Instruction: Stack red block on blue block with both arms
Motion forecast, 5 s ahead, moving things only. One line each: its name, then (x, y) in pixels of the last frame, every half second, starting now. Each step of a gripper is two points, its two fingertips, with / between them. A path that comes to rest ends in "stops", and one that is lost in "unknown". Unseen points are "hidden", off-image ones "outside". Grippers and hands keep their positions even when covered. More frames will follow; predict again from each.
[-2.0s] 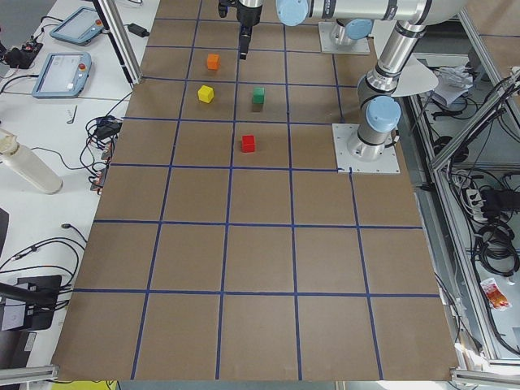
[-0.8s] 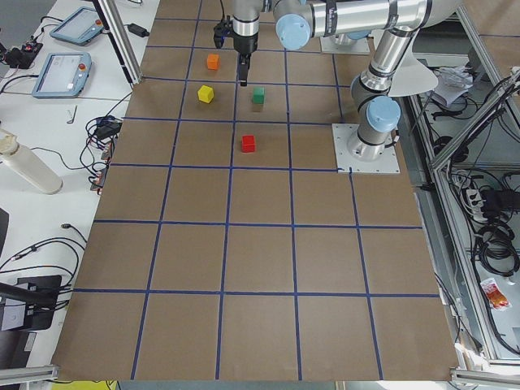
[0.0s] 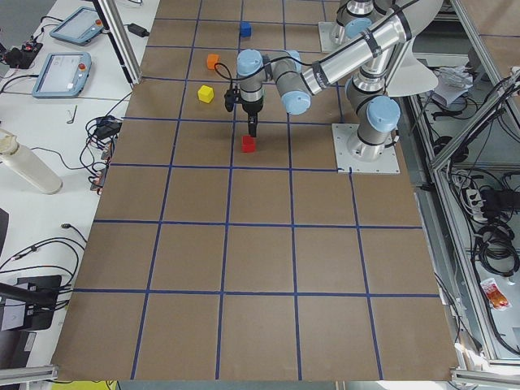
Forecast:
red block: (248, 144) (248, 144) (248, 144) (242, 134) (232, 116) (233, 97) (240, 76) (245, 66) (246, 67) stops
robot's left gripper: (254, 137)/(255, 121) (252, 146)/(253, 129) (250, 152)/(251, 136) (250, 150)/(250, 141) (234, 133)/(236, 124) (229, 85)/(230, 77) (239, 69)/(241, 61) (247, 72)/(249, 65) (248, 72)/(250, 62) (239, 73)/(241, 60) (232, 74)/(234, 59)
robot's right gripper: outside outside outside outside outside outside outside outside outside outside (247, 14)/(247, 2)

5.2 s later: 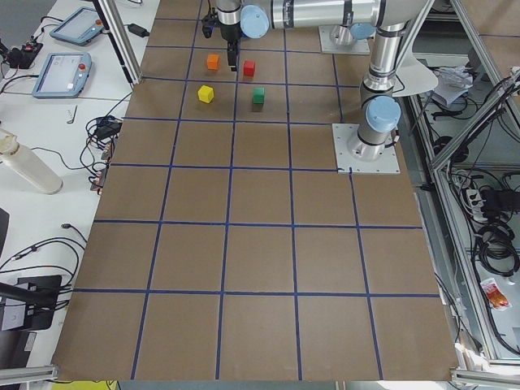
red block: (249, 68) (249, 68) (249, 68) (249, 68) (249, 68) (249, 68) (247, 54) (245, 38) hidden hidden hidden
robot's left gripper: (234, 72)/(235, 56) (245, 66)/(247, 49) (249, 67)/(252, 50) (253, 69)/(255, 52) stops
robot's right gripper: (248, 23)/(249, 11) (249, 49)/(251, 38) (247, 64)/(249, 53) (245, 68)/(248, 57) (245, 71)/(248, 61) (245, 73)/(248, 66) (242, 66)/(245, 60) (240, 41)/(242, 34) (242, 21)/(241, 14) stops

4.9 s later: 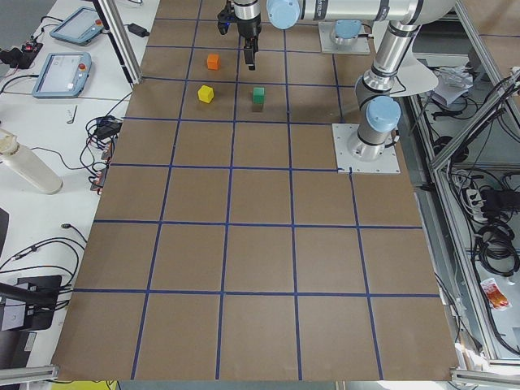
robot's left gripper: (252, 70)/(255, 54) (253, 70)/(255, 54) (253, 70)/(255, 54) (253, 70)/(255, 54) (252, 70)/(255, 53) (252, 70)/(255, 53) (252, 71)/(255, 54) (252, 71)/(254, 54) (253, 69)/(255, 52) (253, 65)/(256, 48) (238, 65)/(242, 50)
robot's right gripper: (243, 21)/(240, 15) (245, 22)/(242, 16) (245, 23)/(241, 17) (243, 23)/(240, 17) (243, 23)/(240, 18) (244, 24)/(240, 18) (243, 22)/(238, 13) (237, 6)/outside outside outside outside

